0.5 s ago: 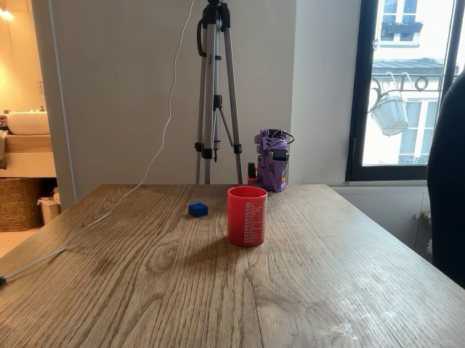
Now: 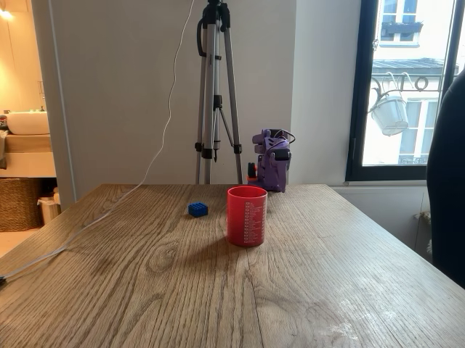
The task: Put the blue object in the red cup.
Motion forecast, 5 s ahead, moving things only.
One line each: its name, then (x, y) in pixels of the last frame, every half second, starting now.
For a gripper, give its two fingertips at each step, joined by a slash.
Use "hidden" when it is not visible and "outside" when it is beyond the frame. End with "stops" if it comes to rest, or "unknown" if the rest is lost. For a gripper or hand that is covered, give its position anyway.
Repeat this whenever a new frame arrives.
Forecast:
blue block: (198, 210) (198, 210) (198, 210) (198, 210) (198, 210) (198, 210) (198, 210) (198, 209) (199, 209) (201, 208) (213, 181)
purple robot gripper: (280, 191)/(283, 191) (267, 185)/(270, 185) (255, 179)/(257, 179) (230, 182)/(233, 182) (206, 186)/(209, 186) (199, 191)/(203, 191) (196, 196)/(203, 196) (188, 201)/(208, 200) (191, 206)/(208, 205) (194, 212)/(207, 209) (209, 185)/(217, 183)

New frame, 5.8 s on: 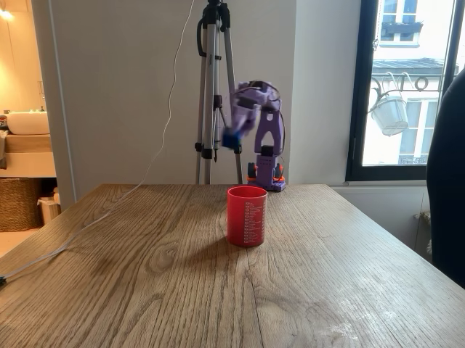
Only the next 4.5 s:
blue block: (232, 138) (248, 152) hidden hidden hidden hidden hidden hidden hidden hidden
purple robot gripper: (232, 141)/(233, 142) (249, 151)/(248, 157) (254, 160)/(252, 165) (249, 168)/(249, 170) (245, 175)/(246, 175) (256, 172)/(257, 171) (270, 166)/(272, 166) (284, 160)/(286, 161) (281, 176)/(284, 176) (278, 191)/(281, 191)

